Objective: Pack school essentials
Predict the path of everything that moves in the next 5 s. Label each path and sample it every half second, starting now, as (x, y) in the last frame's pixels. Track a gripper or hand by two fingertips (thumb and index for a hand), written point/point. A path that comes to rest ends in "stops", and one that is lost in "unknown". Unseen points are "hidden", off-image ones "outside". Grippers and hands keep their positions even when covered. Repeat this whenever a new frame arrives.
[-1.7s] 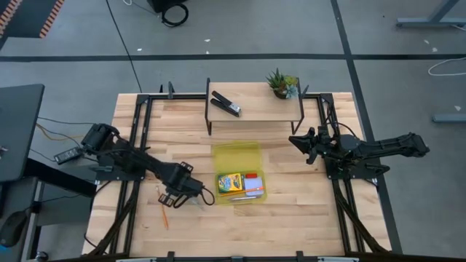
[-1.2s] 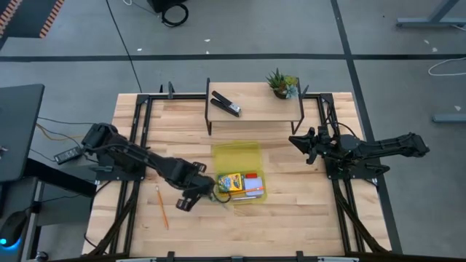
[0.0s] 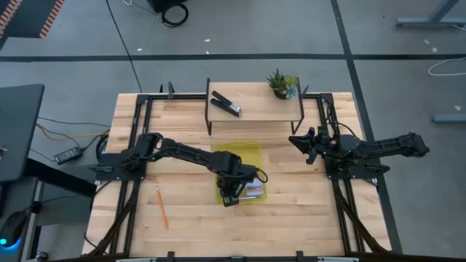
robot's left gripper: (226, 191)/(227, 195) (225, 188)/(228, 196) (227, 181)/(228, 188) (251, 181)/(252, 187) (251, 184)/(252, 189) (245, 190)/(246, 193) (224, 187)/(224, 188) (188, 194)/(187, 196) (171, 195)/(167, 203) (164, 199)/(157, 206) (168, 198)/(163, 203)

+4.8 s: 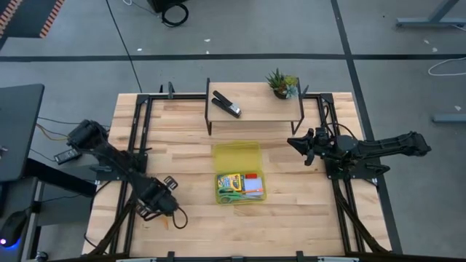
orange pencil: (162, 208) (163, 207) (172, 204) (180, 202) (182, 202) (182, 203) (183, 203) (183, 203) (183, 203) (186, 202) (188, 203)
robot's left gripper: (164, 197)/(158, 203) (168, 199)/(165, 202) (172, 200)/(172, 200) (181, 197)/(181, 197) (192, 207)/(190, 211) (196, 213)/(190, 220) (194, 211)/(191, 216) (190, 209)/(187, 212) (188, 209)/(188, 209) (195, 211)/(195, 211) (199, 211)/(198, 212)

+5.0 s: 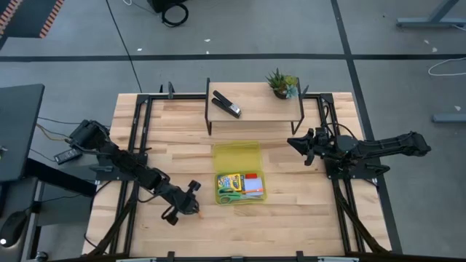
orange pencil: (188, 203) (188, 203) (188, 203) (188, 203) (188, 203) (188, 203) (188, 203) (188, 203) (190, 202) (199, 202) (207, 202)
robot's left gripper: (199, 211)/(198, 212) (205, 211)/(202, 216) (204, 216)/(200, 221) (200, 207)/(194, 214) (194, 207)/(189, 213) (197, 209)/(192, 214) (198, 212)/(195, 215) (197, 212)/(195, 214) (200, 210)/(199, 211) (202, 210)/(201, 211) (217, 211)/(216, 211)

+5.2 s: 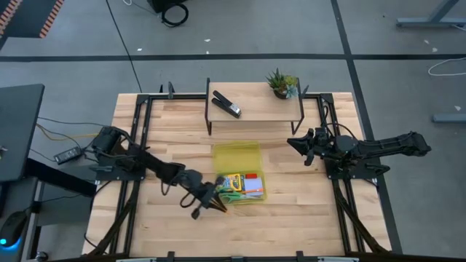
orange pencil: (210, 202) (220, 188) (230, 175) (235, 169) (236, 171) (237, 176) (238, 180) (240, 196) (241, 200) stops
robot's left gripper: (226, 210)/(225, 211) (239, 197)/(239, 198) (253, 170)/(253, 170) (254, 165)/(255, 165) (254, 165)/(255, 165) (254, 169)/(254, 170) (253, 174)/(254, 175) (258, 192)/(258, 194) (258, 190)/(259, 198) (243, 175)/(245, 180) (213, 150)/(214, 153)

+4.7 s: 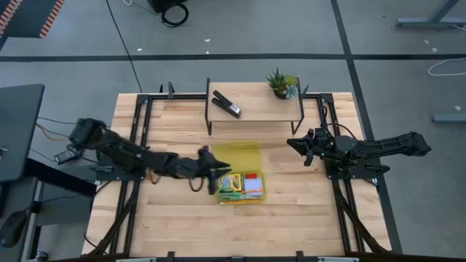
robot's left gripper: (231, 166)/(232, 170) (203, 140)/(203, 141) (182, 126)/(182, 127) (171, 122)/(171, 122) (178, 136)/(178, 136) (181, 143)/(182, 144) stops

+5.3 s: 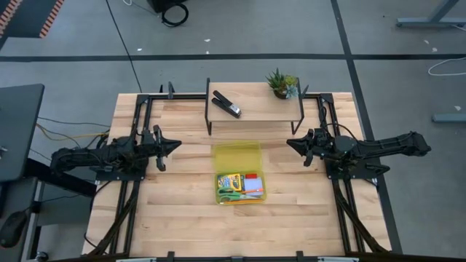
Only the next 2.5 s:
human hand: outside outside outside (1, 234)/(19, 219) (0, 233)/(13, 219) (0, 231)/(9, 218)

